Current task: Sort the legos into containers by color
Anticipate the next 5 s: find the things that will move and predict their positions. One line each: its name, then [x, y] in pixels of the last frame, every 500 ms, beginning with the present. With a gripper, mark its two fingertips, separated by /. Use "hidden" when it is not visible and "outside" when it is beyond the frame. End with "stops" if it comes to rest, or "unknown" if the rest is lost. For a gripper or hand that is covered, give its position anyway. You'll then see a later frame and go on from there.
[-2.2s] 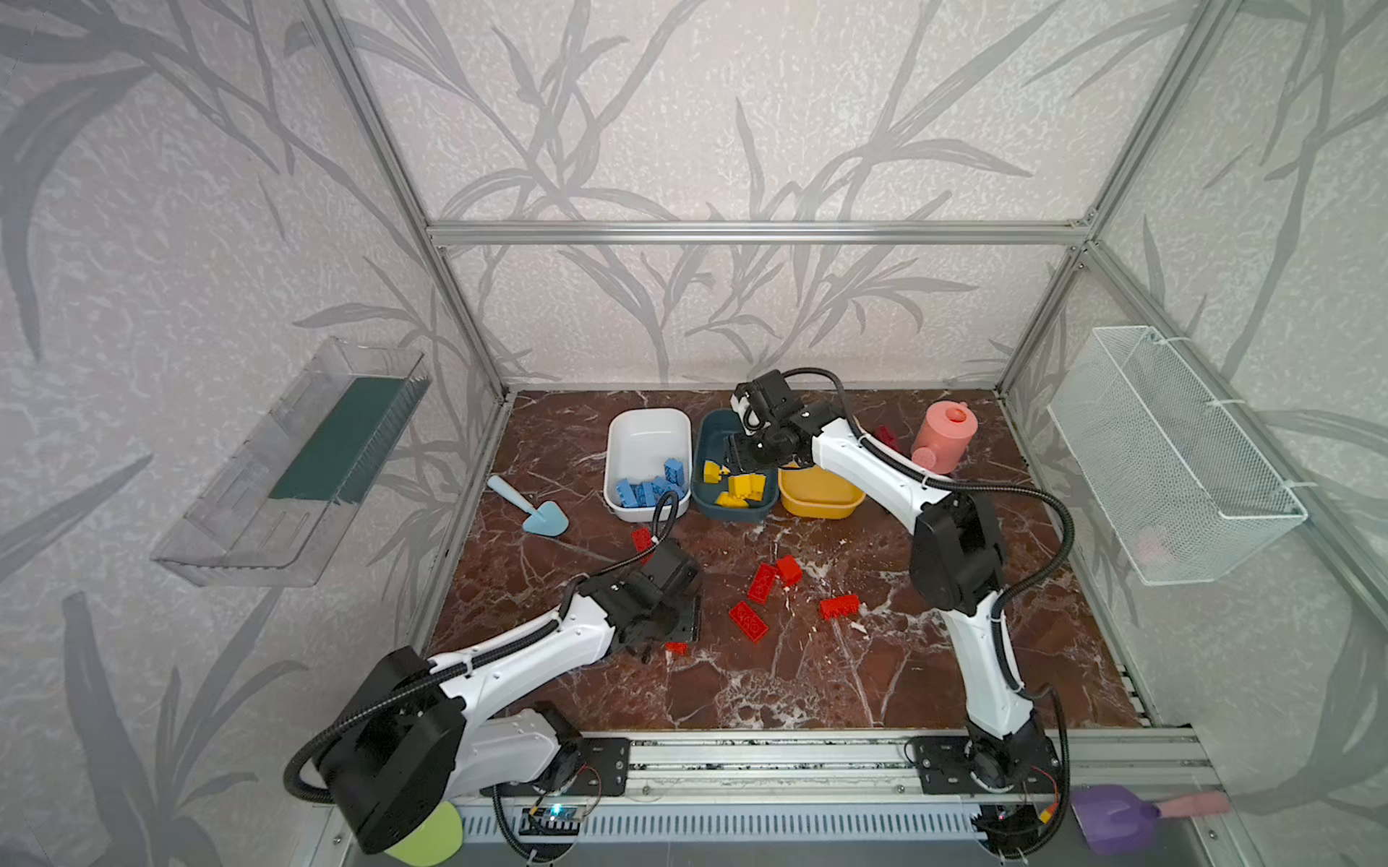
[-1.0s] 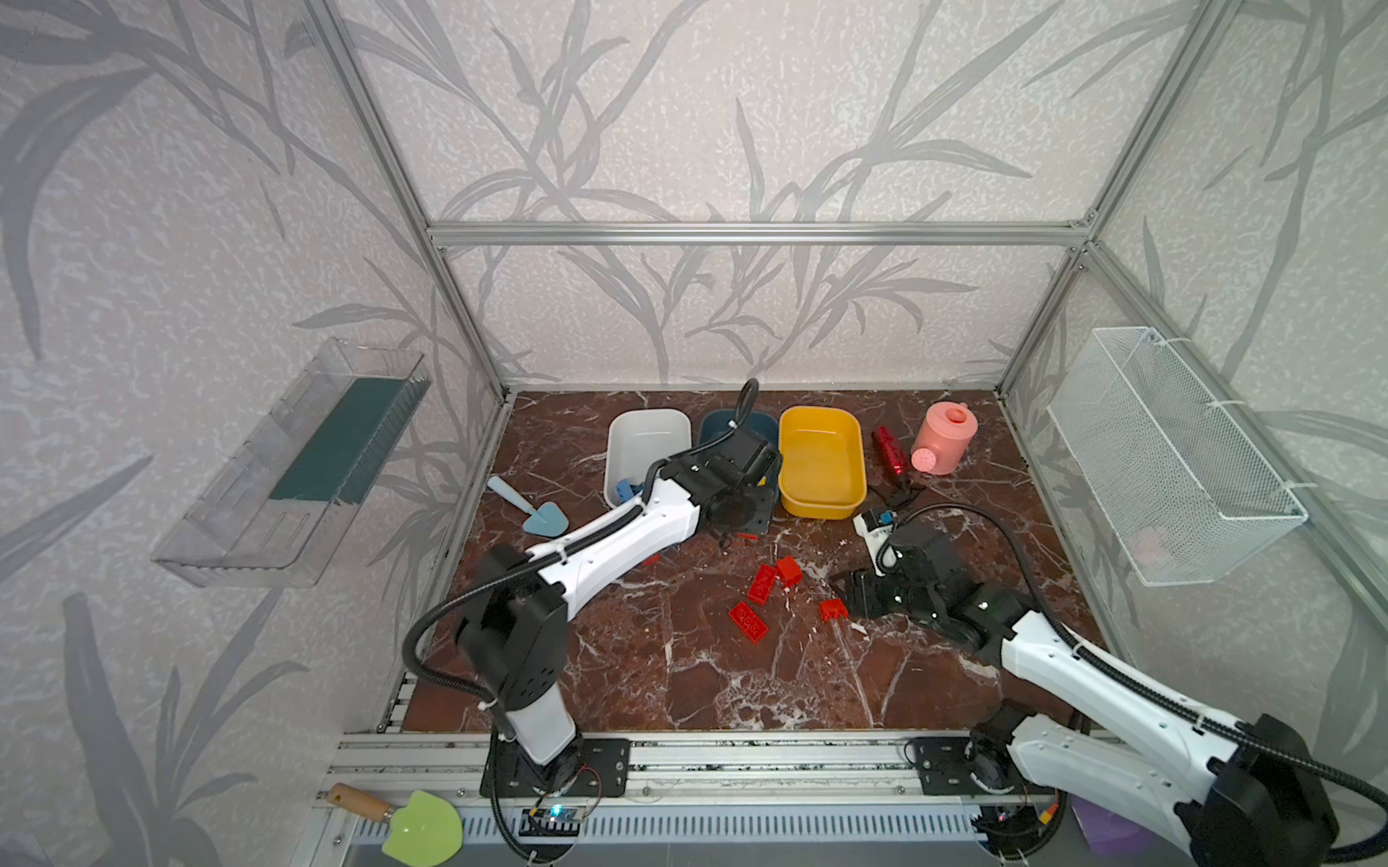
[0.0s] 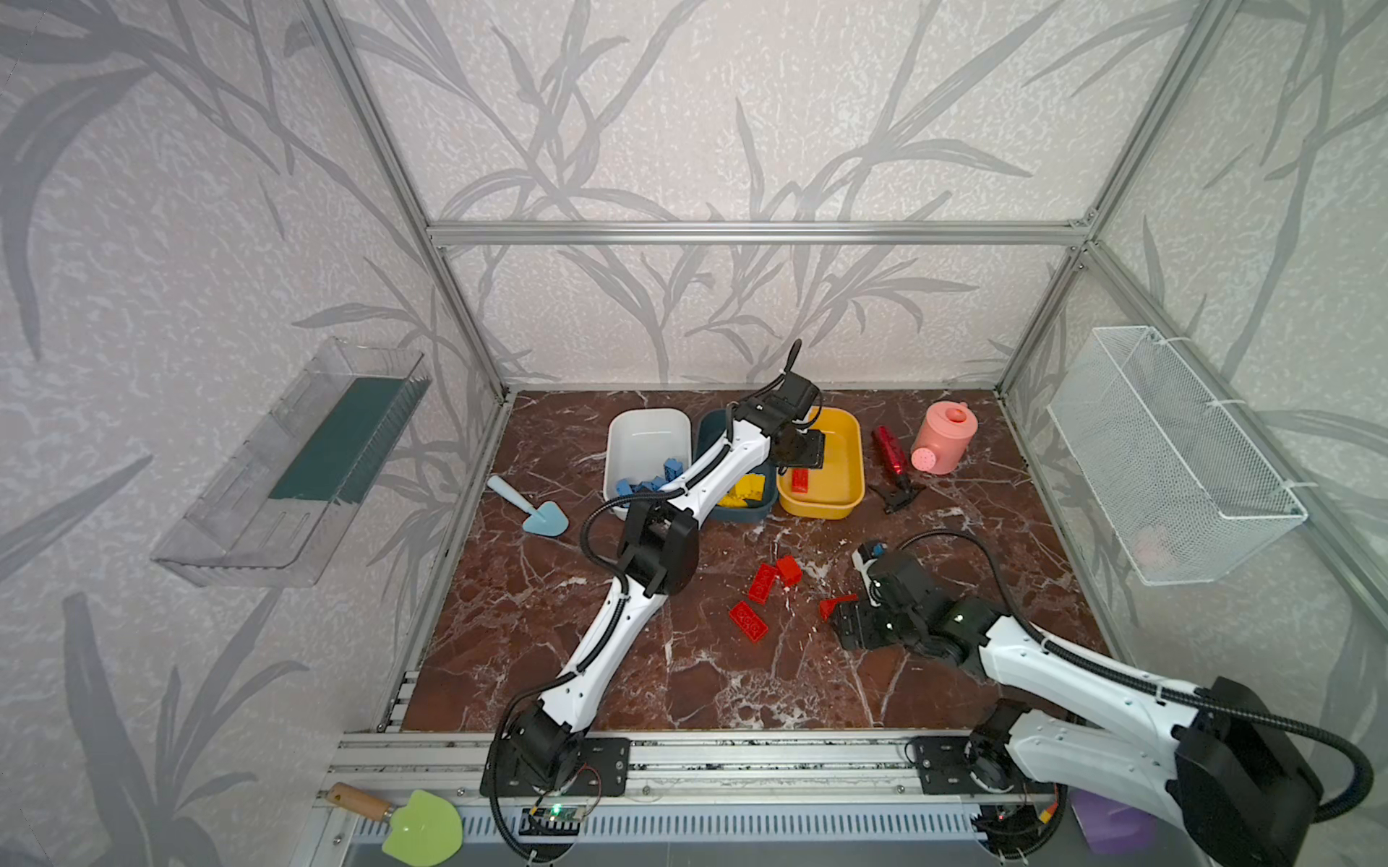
red lego brick: [839, 605] hidden hidden hidden hidden [824, 494] hidden [824, 494] stops
left gripper: [824, 436]/[820, 466] [809, 440]/[807, 475] [763, 496]/[757, 533] [709, 564]/[707, 605] [681, 590]/[680, 622] [670, 575]/[665, 605] [662, 550]/[655, 575] [672, 540]/[653, 559] [672, 540]/[655, 557] [733, 475]/[722, 499] [822, 442]/[813, 466]
right gripper: [833, 613]/[844, 644] [818, 596]/[824, 629] [818, 592]/[824, 620] [813, 488]/[818, 516] [802, 443]/[806, 471] [796, 448]/[799, 483] [797, 508]/[808, 543] [818, 548]/[828, 583] [818, 548]/[828, 585] [826, 572]/[841, 607] [822, 596]/[837, 633]

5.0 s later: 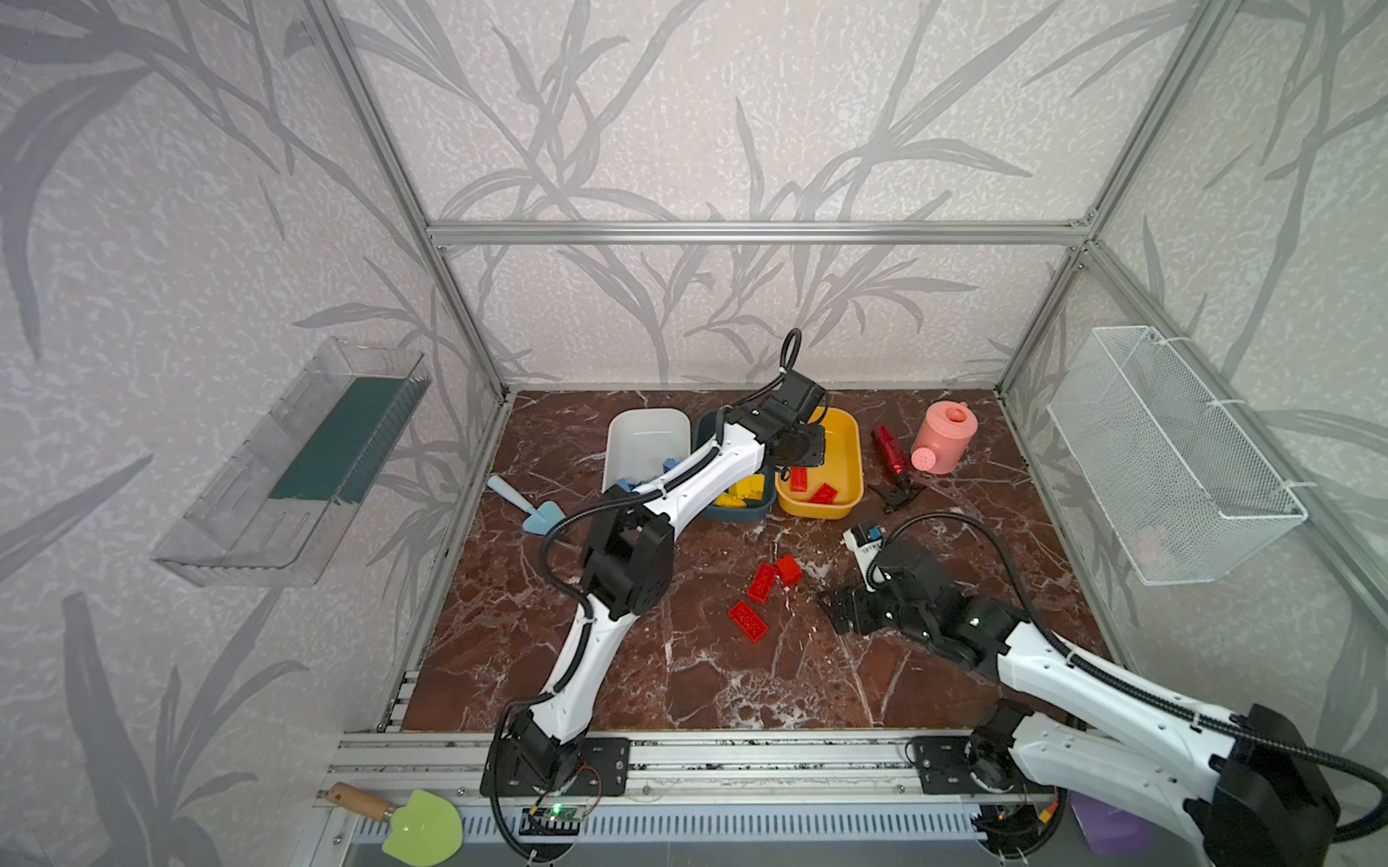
small red lego brick: [787, 570] [787, 570] [787, 570] [787, 570] hidden hidden hidden hidden [837, 468] stops
left gripper: [822, 442]/[813, 466] [827, 448]/[819, 479] [791, 458]/[784, 495] [732, 519]/[727, 561] [697, 566]/[691, 609] [695, 584]/[690, 625] [694, 593]/[692, 635] [704, 603]/[700, 645] [749, 615]/[741, 650] [777, 614]/[765, 643] [768, 618]/[753, 644]
right gripper: [822, 596]/[837, 633] [808, 595]/[825, 629] [784, 583]/[800, 612] [775, 574]/[789, 600] [782, 555]/[794, 578] [796, 516]/[807, 540] [816, 467]/[823, 491] [814, 461]/[821, 492] [830, 496]/[838, 531] [842, 519]/[851, 556] [839, 525]/[850, 561]

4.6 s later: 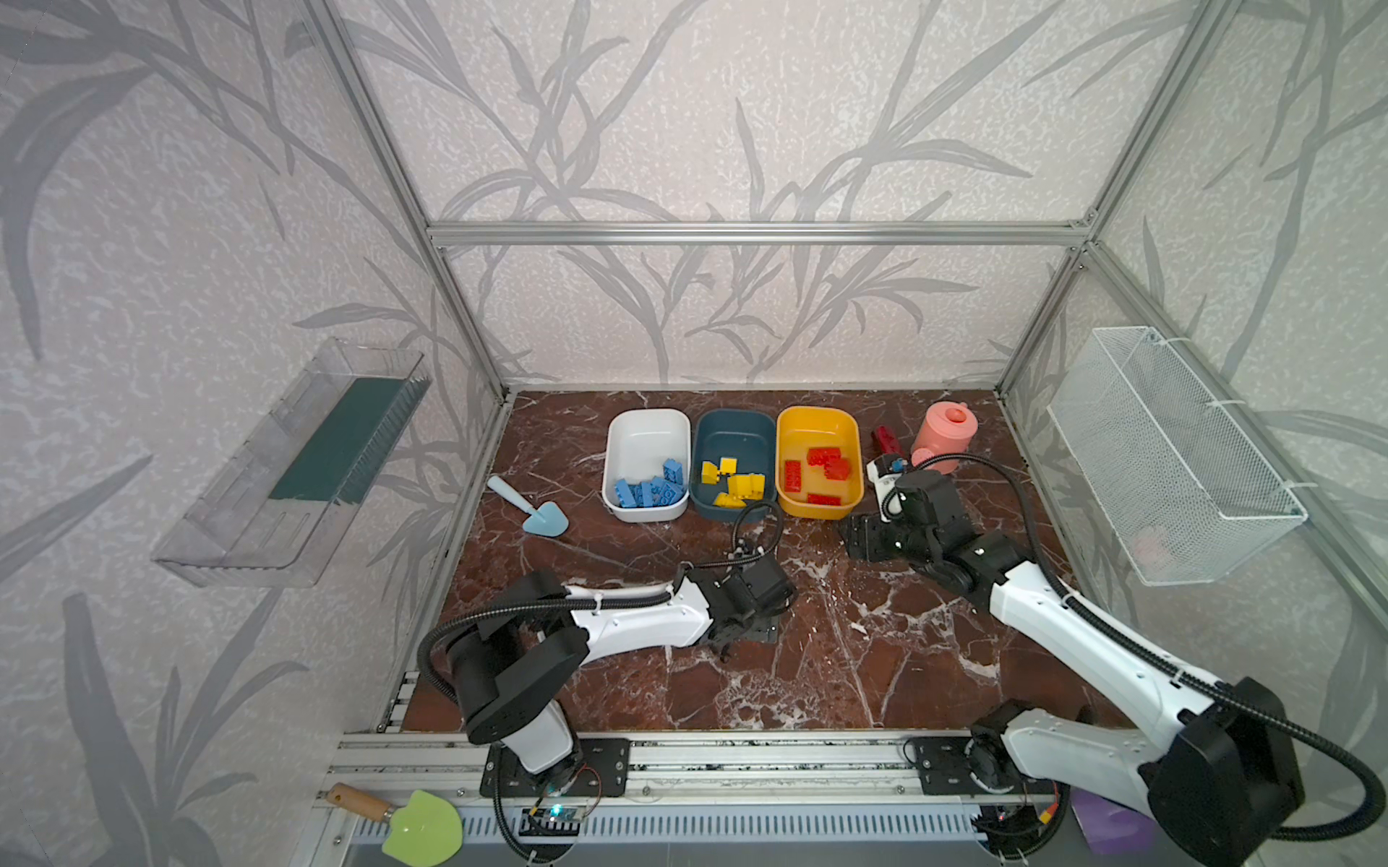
left gripper: [781, 613]/[768, 642] [768, 618]/[753, 644] [767, 617]/[753, 643] [766, 616]/[753, 642] [790, 515]/[779, 541] [826, 454]/[817, 480] [830, 442]/[823, 473] [804, 444]/[799, 483] [728, 499]/[724, 541] [679, 557]/[677, 600] [676, 566]/[675, 609]
right gripper: [844, 522]/[852, 559] [839, 525]/[849, 562] [834, 530]/[845, 566] [828, 535]/[839, 570] [826, 576]/[842, 612] [814, 601]/[831, 636] [806, 608]/[823, 644] [788, 610]/[803, 647] [747, 595]/[757, 629] [718, 581]/[732, 609] [734, 569]/[747, 598]

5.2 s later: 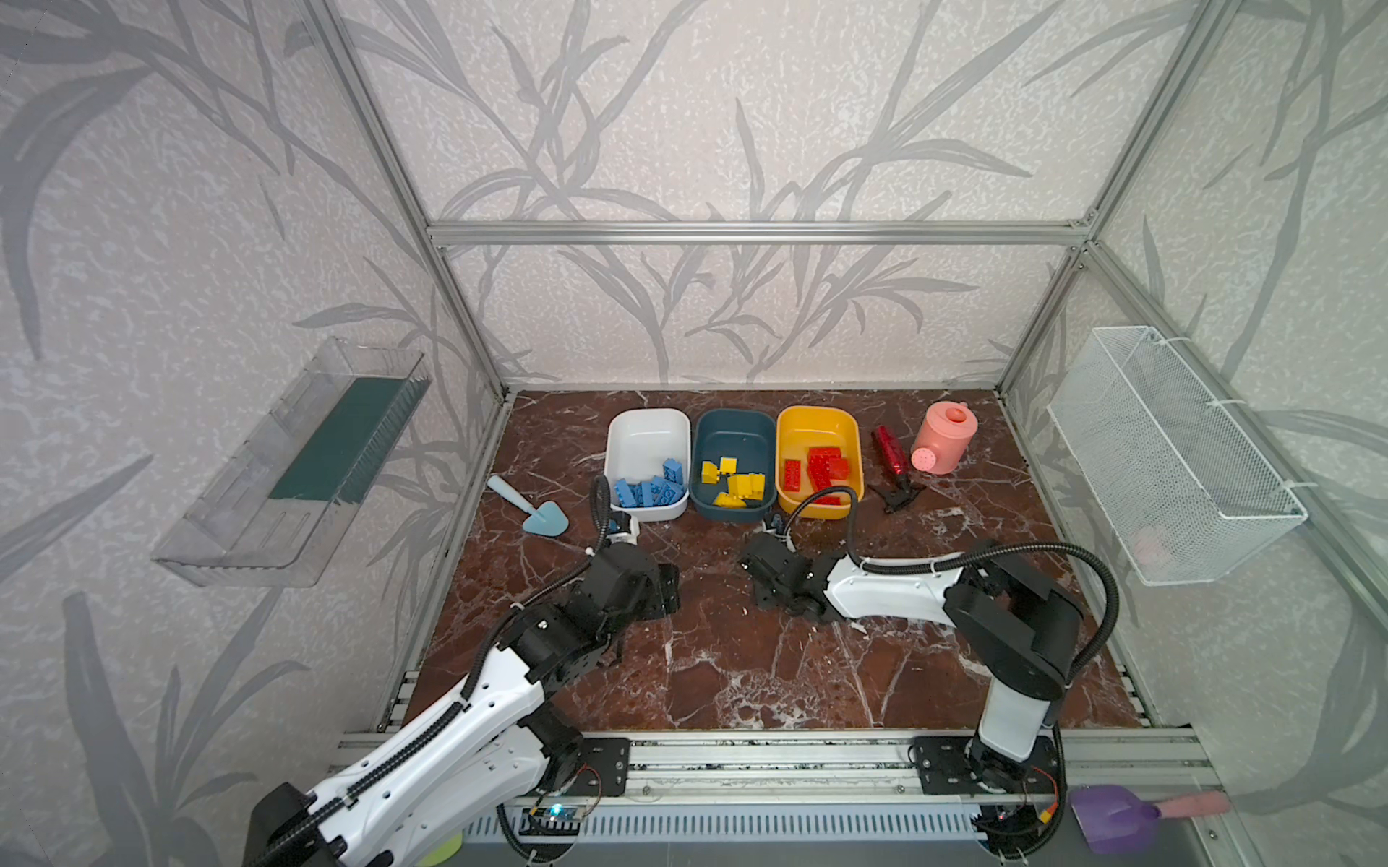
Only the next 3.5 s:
left gripper: [677, 566]/[677, 609] [672, 570]/[670, 616] [664, 553]/[659, 603] [673, 545]/[672, 592] [668, 534]/[668, 579] [631, 535]/[636, 580] [609, 521]/[613, 557] [599, 509]/[601, 540]
right gripper: [742, 564]/[755, 594] [744, 574]/[757, 603] [794, 499]/[802, 527] [808, 471]/[815, 496] [811, 456]/[816, 490] [867, 508]/[873, 542] [888, 527]/[894, 556] [894, 531]/[900, 557]

